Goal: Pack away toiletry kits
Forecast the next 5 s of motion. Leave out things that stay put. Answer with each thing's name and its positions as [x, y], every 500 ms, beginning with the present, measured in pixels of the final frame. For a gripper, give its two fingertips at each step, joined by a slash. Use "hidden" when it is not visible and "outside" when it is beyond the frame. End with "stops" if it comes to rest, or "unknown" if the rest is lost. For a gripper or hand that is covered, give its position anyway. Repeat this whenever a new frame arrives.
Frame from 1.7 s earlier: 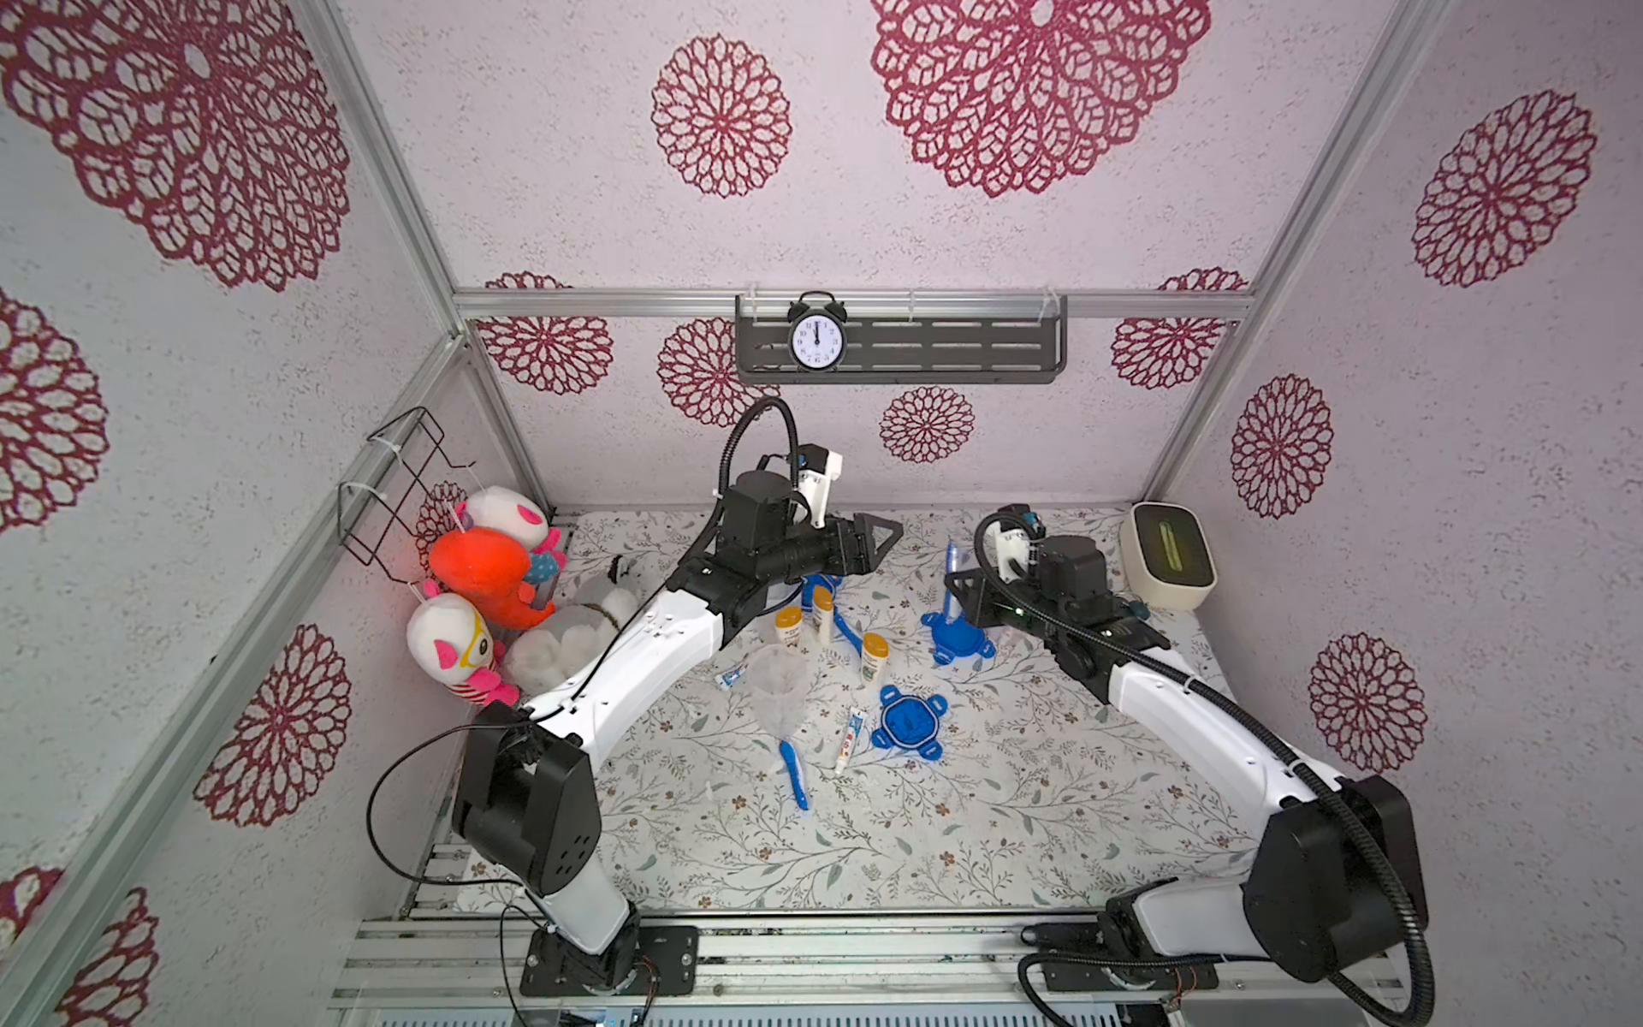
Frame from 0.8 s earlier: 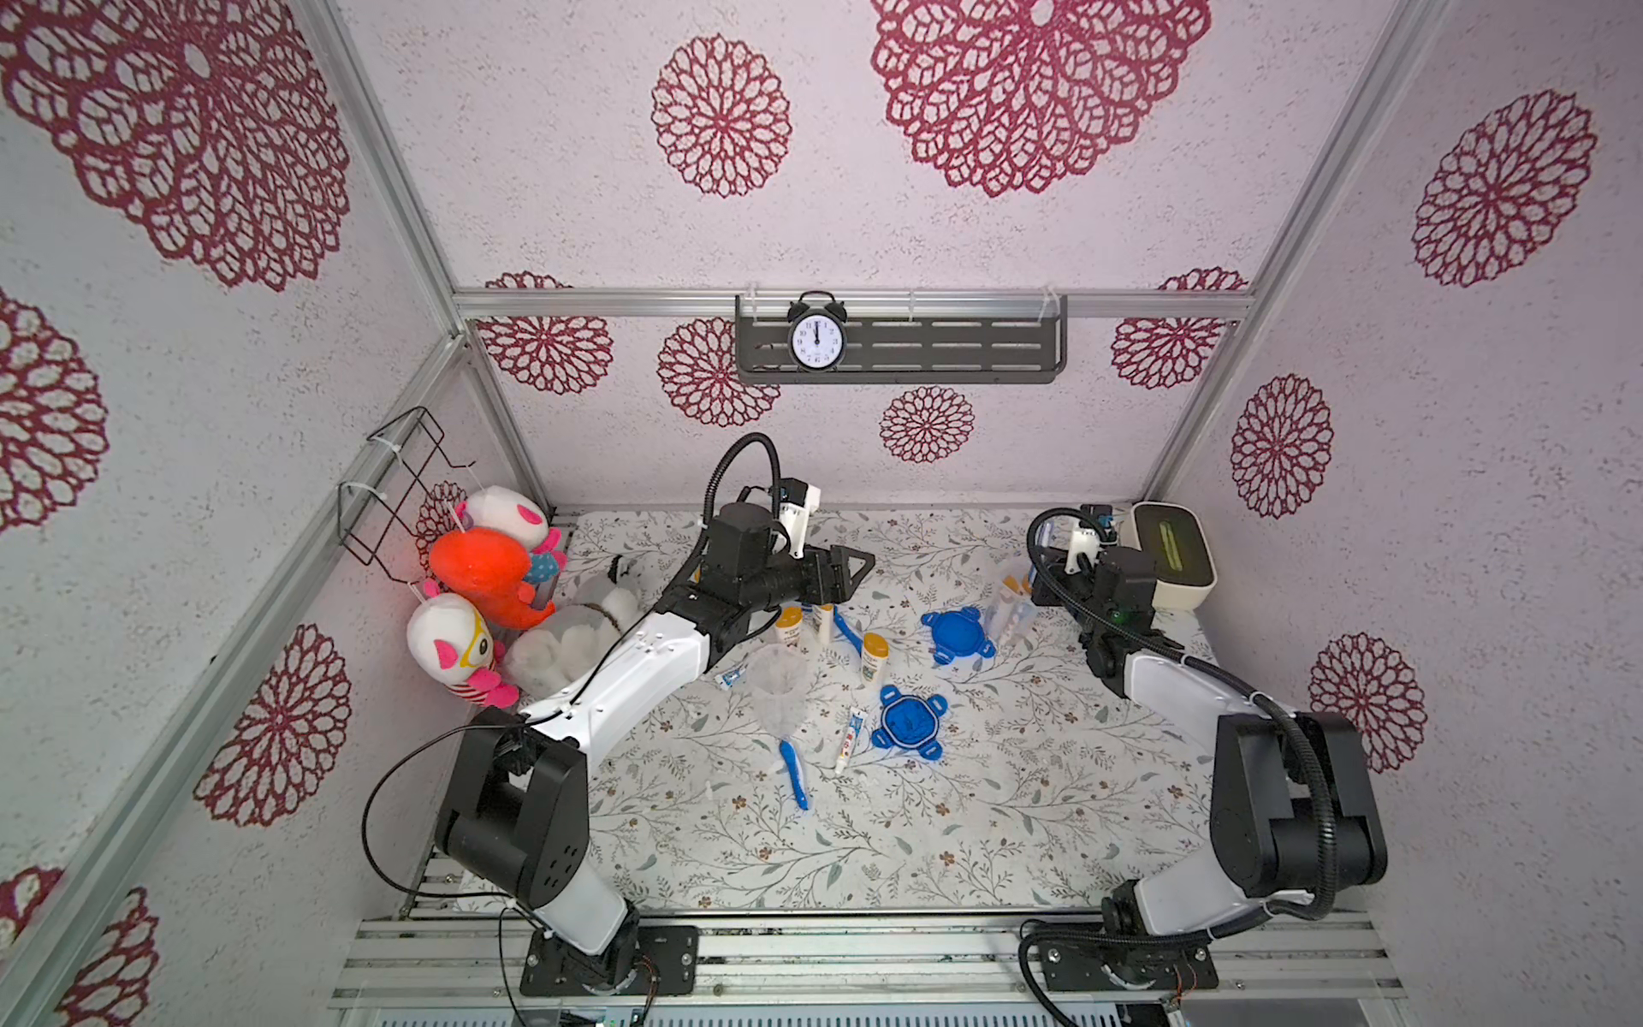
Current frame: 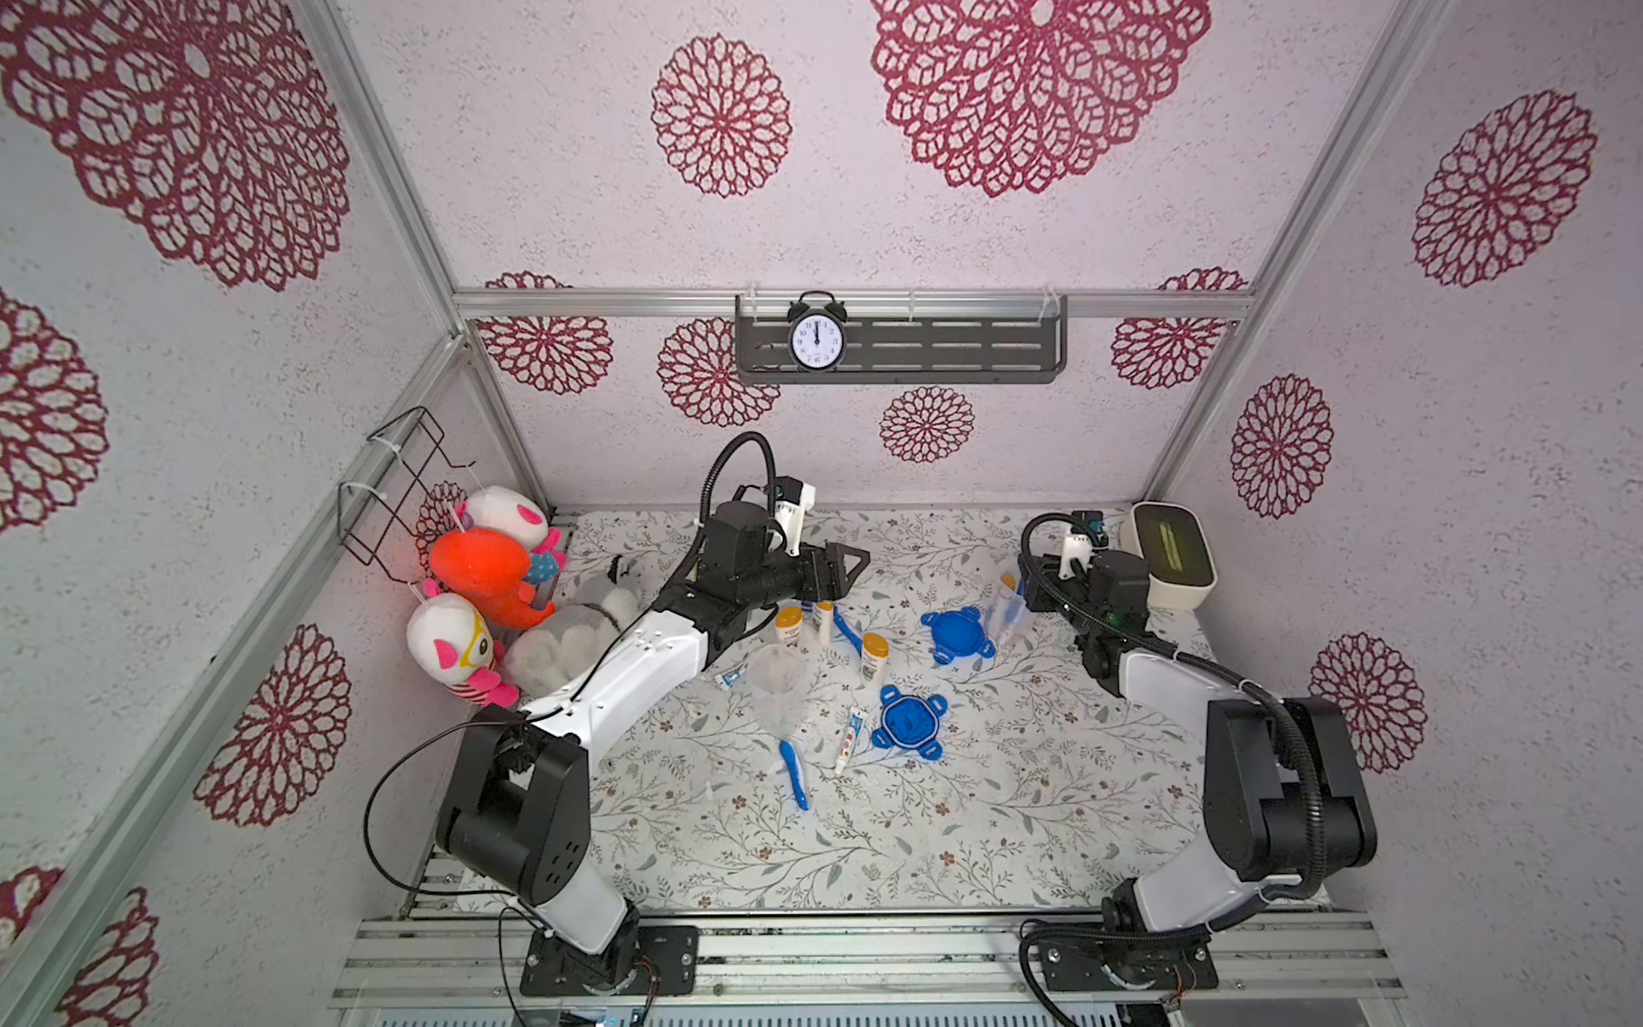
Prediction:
blue clip lid: [909, 721] [909, 721] [909, 721] [909, 721] [909, 721] [909, 721] [909, 721] [909, 721] [907, 708] [914, 706] [938, 660]
robot's left gripper: [828, 554]/[867, 557] [821, 549]/[862, 555] [821, 564]/[861, 570] [821, 562]/[860, 568] [818, 563]/[858, 568] [805, 581]/[846, 588] [803, 596]/[844, 602] [805, 599]/[845, 605] [813, 619]/[850, 626] [816, 621]/[851, 626] [825, 586]/[867, 601]
robot's right gripper: [1021, 557]/[1044, 558] [1046, 560]/[1069, 564] [1030, 558]/[1043, 562] [1031, 577]/[1037, 579] [1041, 556]/[1061, 562] [965, 700]/[983, 706] [941, 712]/[953, 716] [933, 703]/[944, 706] [934, 698]/[942, 700] [944, 694]/[946, 695] [967, 664]/[969, 664]

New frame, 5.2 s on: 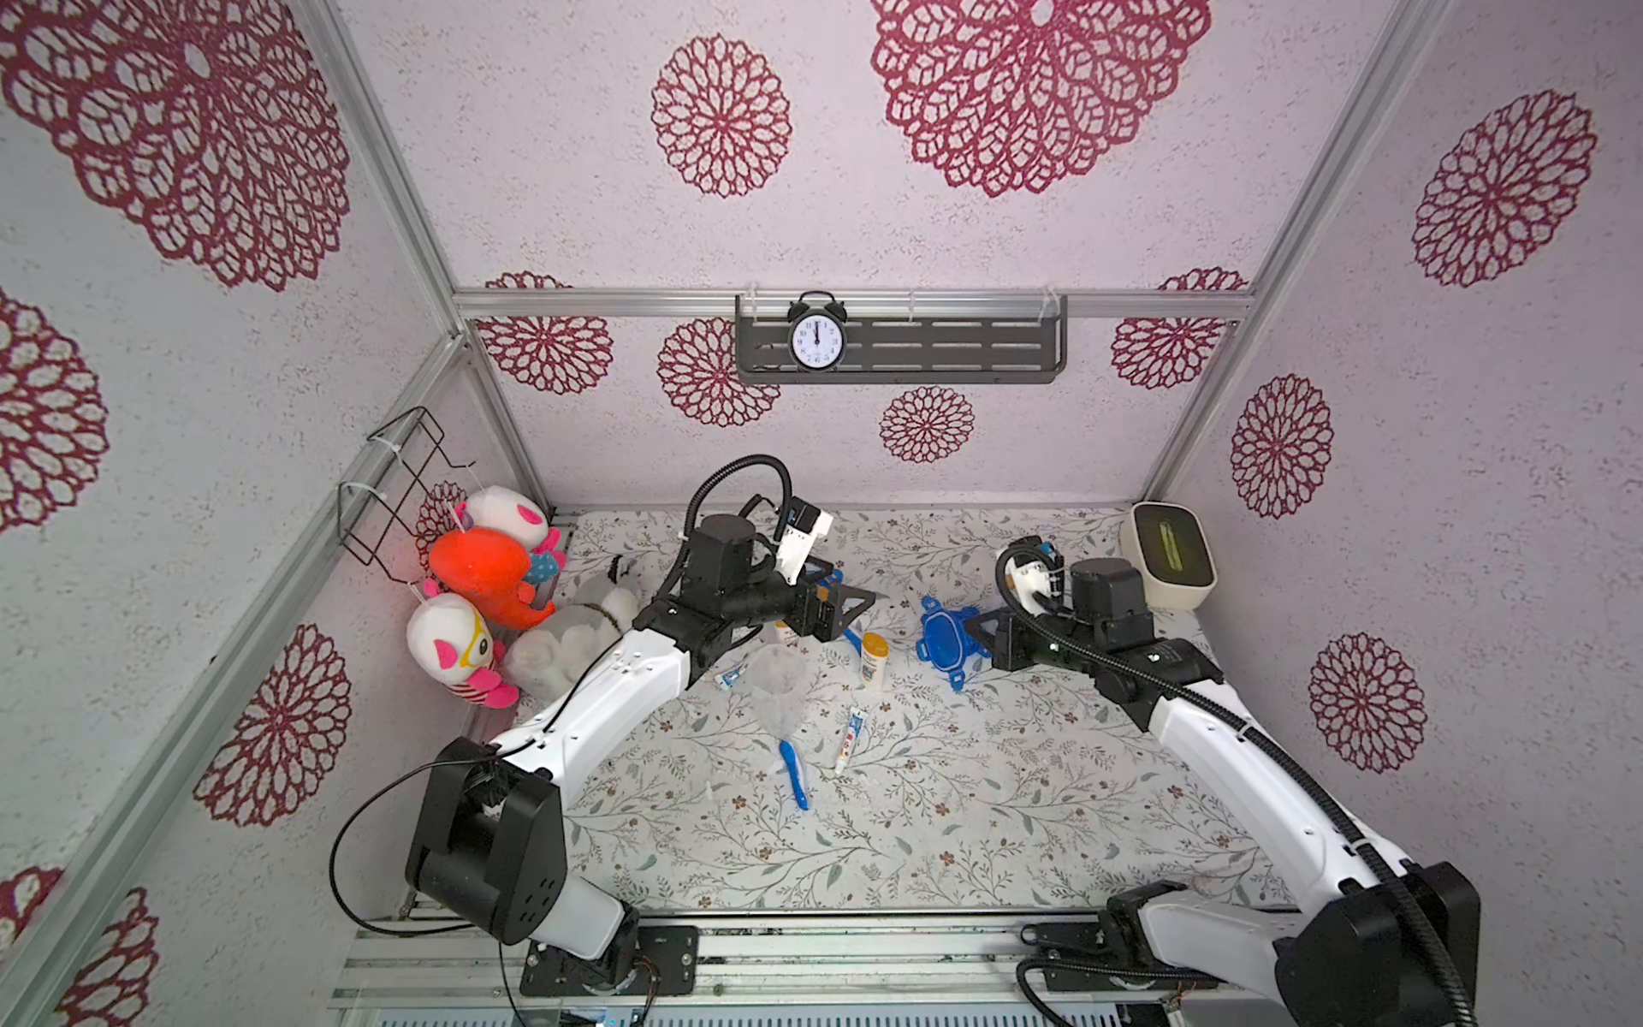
blue clip lid: [947, 642] [919, 588] [912, 581] [908, 559] [906, 529] [947, 493] [960, 496] [968, 510] [976, 524] [1037, 552] [1042, 552]
robot's left gripper: [832, 568]/[872, 598] [857, 527]/[880, 582] [868, 545]/[873, 596] [892, 559]/[891, 586] [889, 529]/[891, 536] [917, 498]/[920, 505] [941, 497]/[943, 504] [952, 522]/[953, 529] [962, 517]/[966, 534] [897, 513]/[926, 558] [894, 493]/[945, 544]
robot's right gripper: [966, 625]/[967, 625] [949, 574]/[950, 573] [950, 557]/[950, 556] [946, 557]/[946, 556] [973, 552]/[996, 548] [1002, 520]/[1005, 549] [1001, 504]/[996, 532] [995, 506]/[991, 526] [995, 517]/[994, 522] [1056, 551]/[1055, 556] [1063, 549]/[1064, 553]

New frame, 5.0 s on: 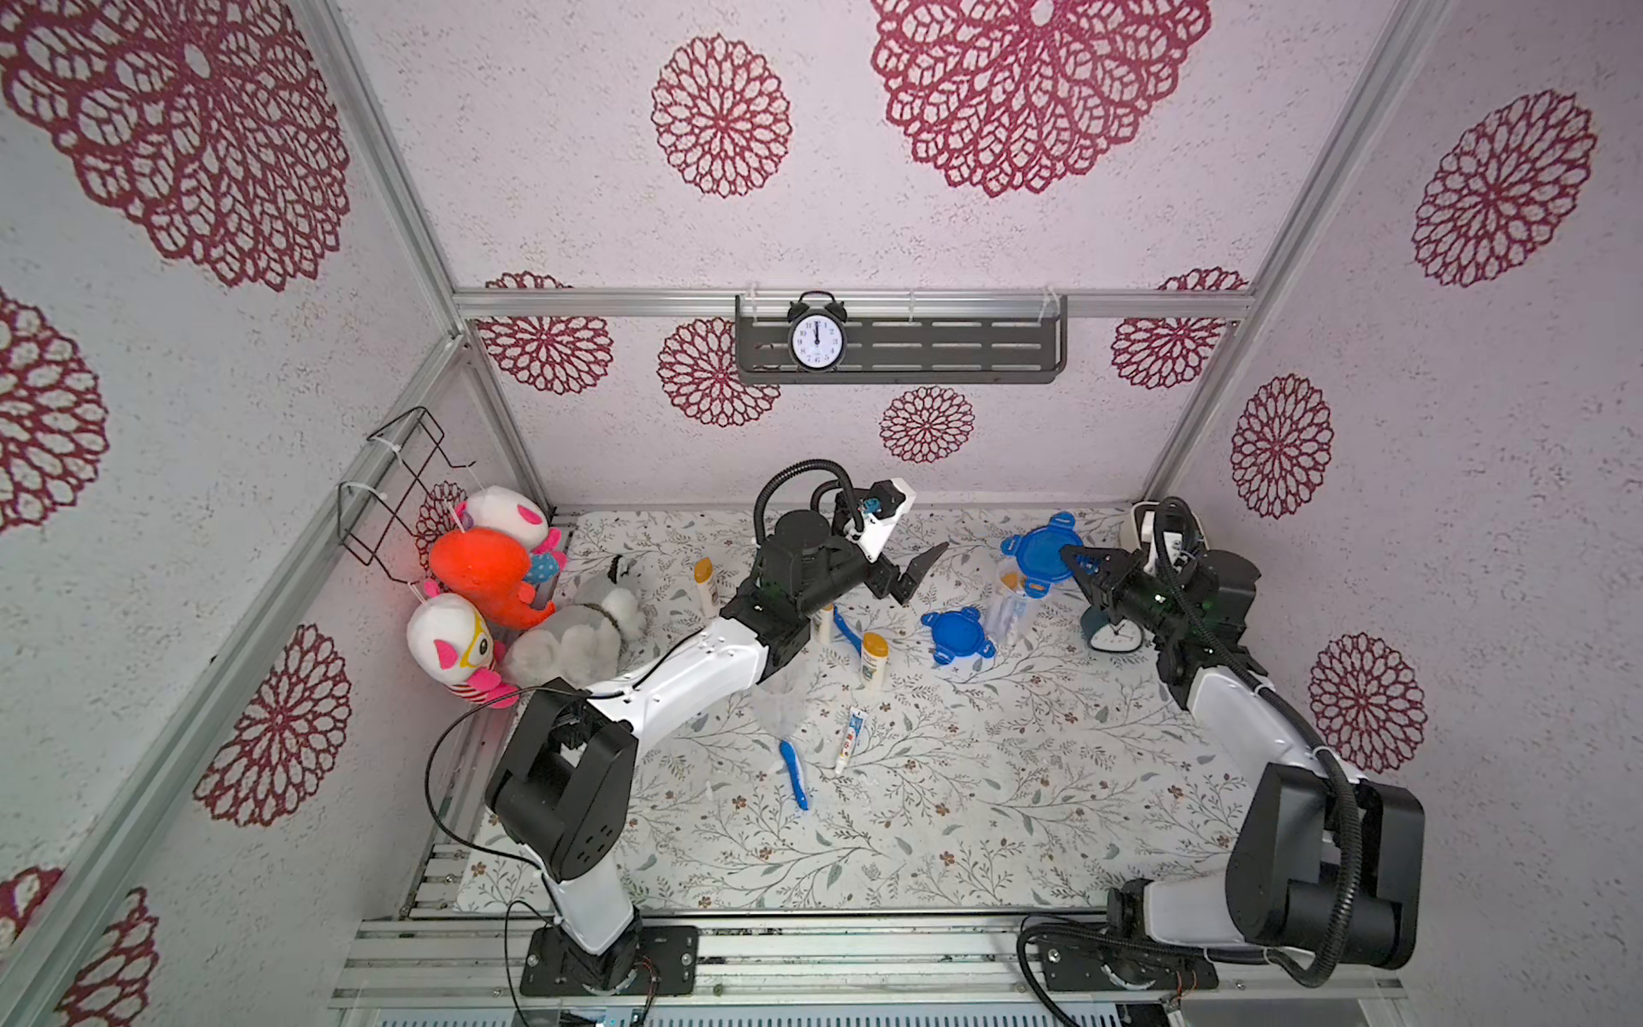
robot's left gripper: [894, 493]/[945, 544] [911, 497]/[959, 544] [924, 493]/[975, 531] [940, 506]/[993, 532] [953, 508]/[1007, 527] [956, 529]/[1009, 545] [955, 541]/[1007, 557] stops
robot's right gripper: [1063, 549]/[1064, 553] [1076, 555]/[1077, 558] [1053, 573]/[1052, 578] [1052, 566]/[1052, 570] [1040, 572]/[1040, 577] [1039, 571]/[1039, 576] [1038, 570]/[1038, 579] [1037, 565]/[1039, 585] [1039, 564]/[1045, 590] [1042, 575]/[1052, 605] [1054, 585]/[1071, 619]

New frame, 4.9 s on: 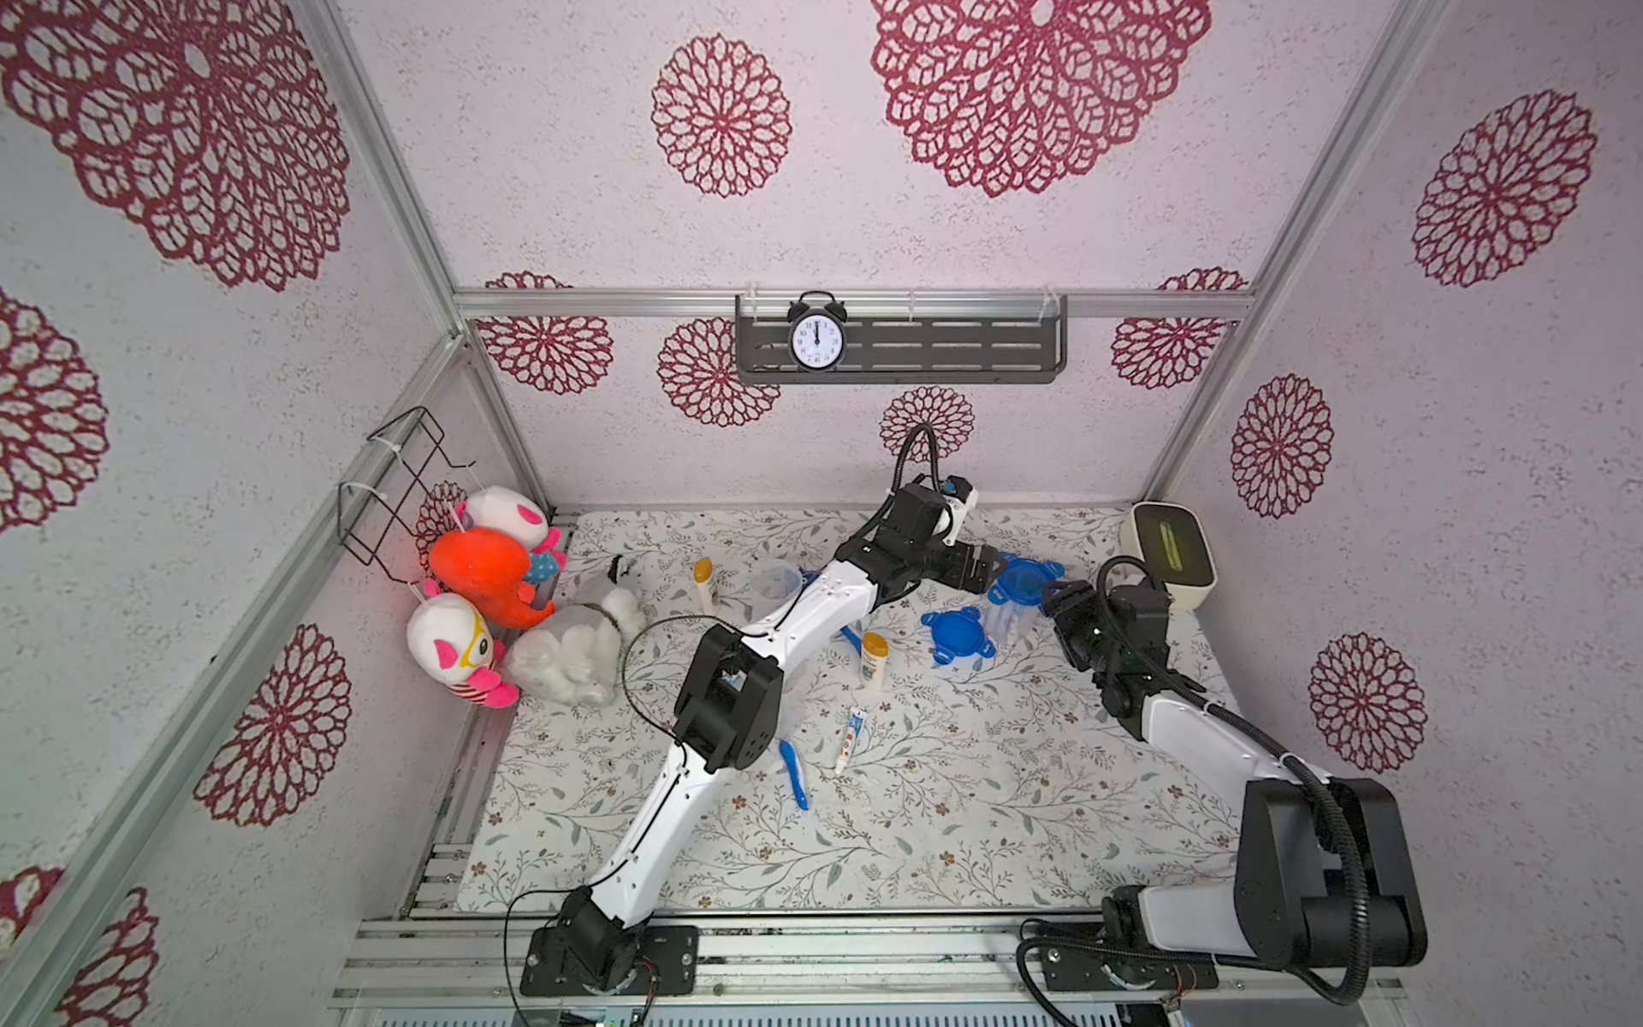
robot's left gripper: [957, 548]/[1007, 565] [957, 548]/[1007, 565] [953, 554]/[1002, 571] [953, 553]/[1003, 570] [953, 553]/[1003, 570] [953, 553]/[1002, 569] [917, 552]/[967, 567] [895, 523]/[945, 542] stops
robot's right gripper: [1048, 585]/[1063, 618] [1055, 597]/[1067, 622] [1047, 600]/[1053, 620] [1049, 597]/[1052, 607] [1058, 586]/[1060, 593] [1057, 584]/[1066, 612] [1074, 536]/[1126, 564] [1049, 567]/[1104, 562] [1036, 575]/[1087, 559] [1026, 567]/[1073, 555] [1019, 569]/[1062, 562]

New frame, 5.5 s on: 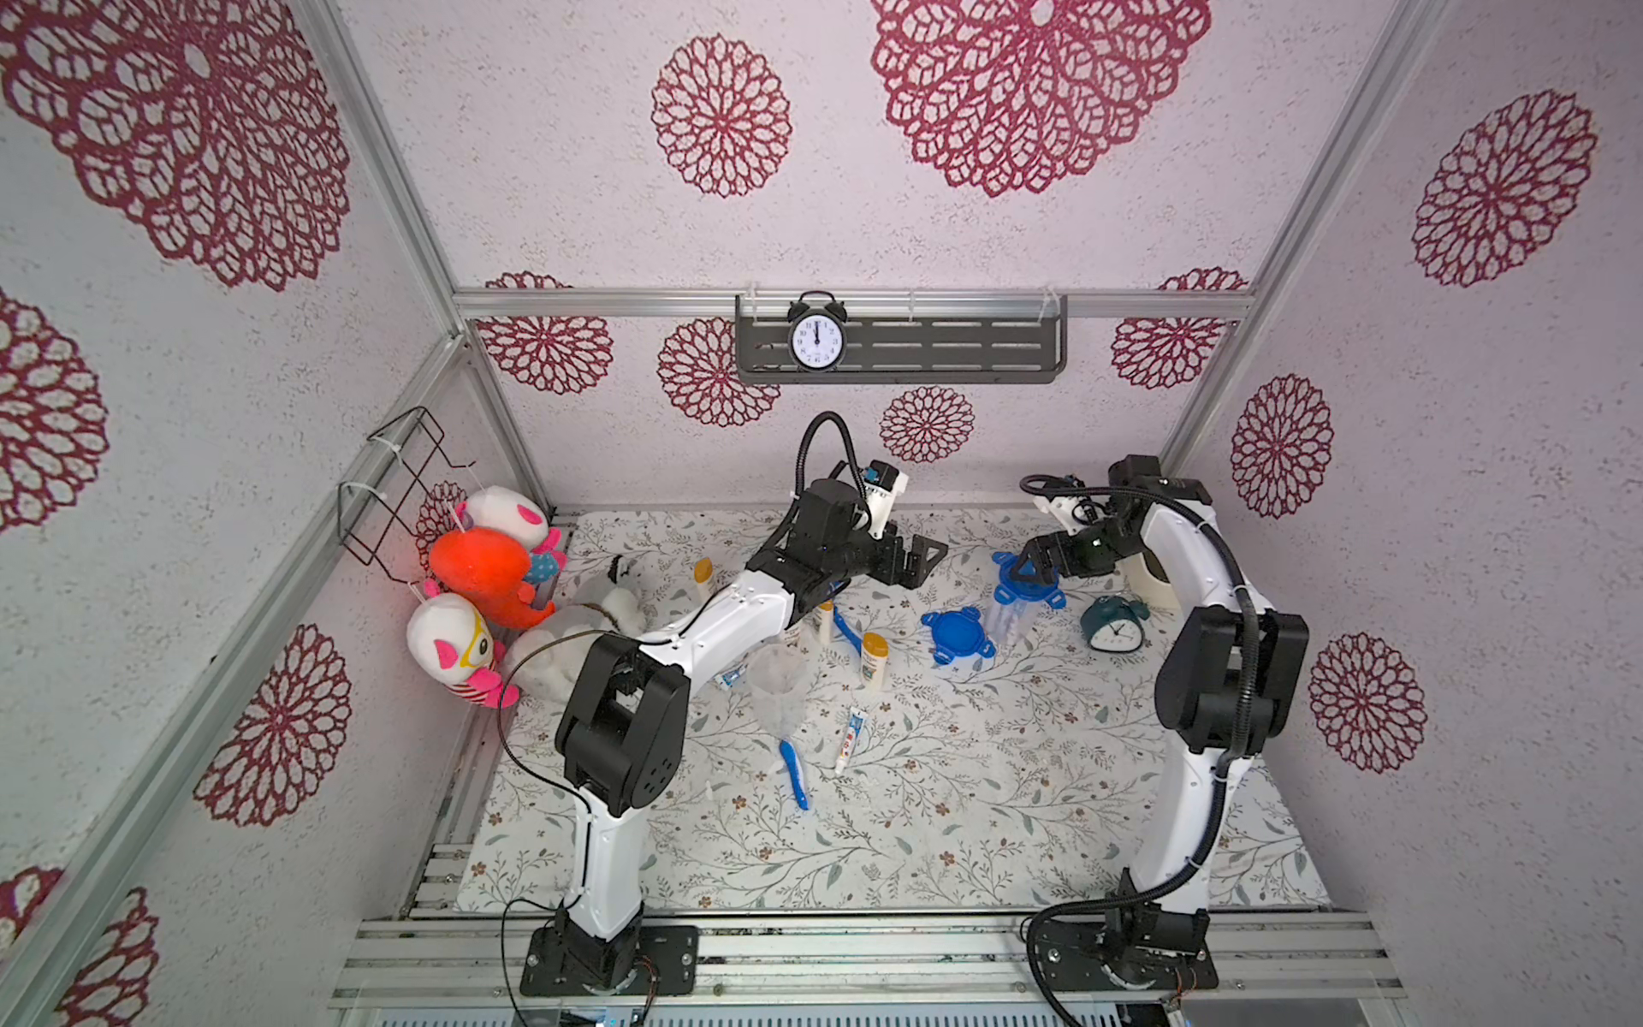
robot's right gripper: [1014, 574]/[1055, 569] [1009, 576]/[1050, 570] [1008, 575]/[1051, 568] [1023, 545]/[1075, 530] [1005, 577]/[1054, 556] [1006, 580]/[1055, 557] [1006, 585]/[1054, 563] [1006, 594]/[1053, 571] stops

